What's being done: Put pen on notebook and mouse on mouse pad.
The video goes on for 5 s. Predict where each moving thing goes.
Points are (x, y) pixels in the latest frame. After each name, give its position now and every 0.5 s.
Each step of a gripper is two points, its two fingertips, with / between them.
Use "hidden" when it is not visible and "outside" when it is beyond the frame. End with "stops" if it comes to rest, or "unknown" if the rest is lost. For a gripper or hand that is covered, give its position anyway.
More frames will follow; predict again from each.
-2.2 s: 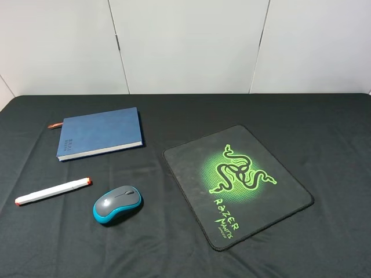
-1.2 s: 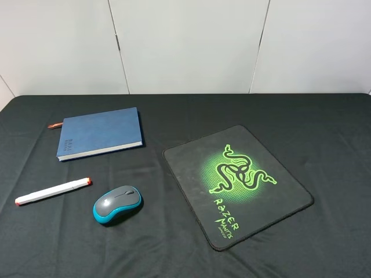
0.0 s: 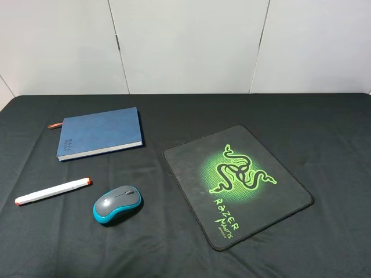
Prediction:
gray and teal mouse: (117, 204) (117, 204) (117, 204) (117, 204) (118, 203) (118, 201) (119, 199) (137, 166) (183, 156) (217, 162) (225, 172)
black robot gripper: outside outside (90, 212)/(71, 174) (112, 221)/(93, 183) (124, 223)/(106, 188) (125, 217)/(110, 190) (127, 211)/(114, 191) (146, 180)/(133, 160) (189, 170)/(175, 151) (223, 174)/(210, 156) (230, 183)/(217, 164)

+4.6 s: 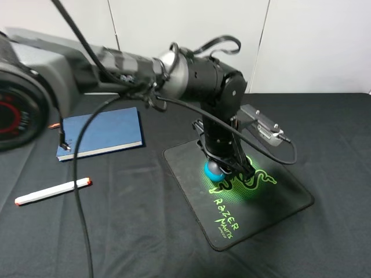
gray and teal mouse: (225, 166) (225, 173) stops
black robot gripper: (231, 177)/(218, 159) (231, 186)/(216, 165) (238, 193)/(208, 163) (236, 189)/(202, 159) (225, 179)/(189, 143) (212, 172)/(176, 133) (176, 177)/(142, 133) (116, 188)/(90, 144) (62, 207)/(46, 164) (40, 216)/(28, 174) (31, 202)/(19, 164)

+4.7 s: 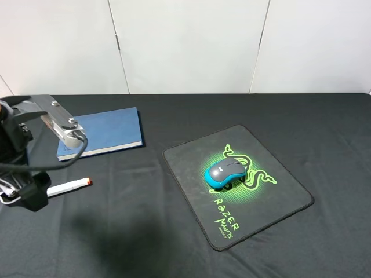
white pen with red ends: (53, 192) (53, 192) (53, 192) (53, 192) (53, 192) (53, 192) (53, 192) (53, 192) (54, 195) (51, 192) (33, 176)
black robot gripper: (41, 209)/(28, 168) (27, 199)/(15, 162) (39, 201)/(26, 166) (50, 203)/(37, 170) (61, 206)/(45, 174) (69, 209)/(51, 177) (69, 212)/(52, 180) (67, 207)/(54, 184) (63, 199)/(57, 189) (60, 194)/(56, 187) (43, 179)/(39, 170)

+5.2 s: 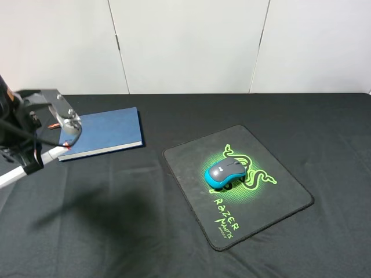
white pen with red ends: (26, 169) (32, 137) (58, 121) (79, 122) (91, 125) (94, 128) stops
black robot gripper: (36, 172)/(31, 163) (42, 139)/(37, 130) (68, 122)/(63, 115) (86, 124)/(82, 117) (99, 127)/(92, 119) (105, 132)/(93, 120) (111, 135)/(89, 116) (107, 132)/(83, 114) (105, 116)/(77, 99) (93, 99)/(57, 81) (37, 98)/(4, 76)

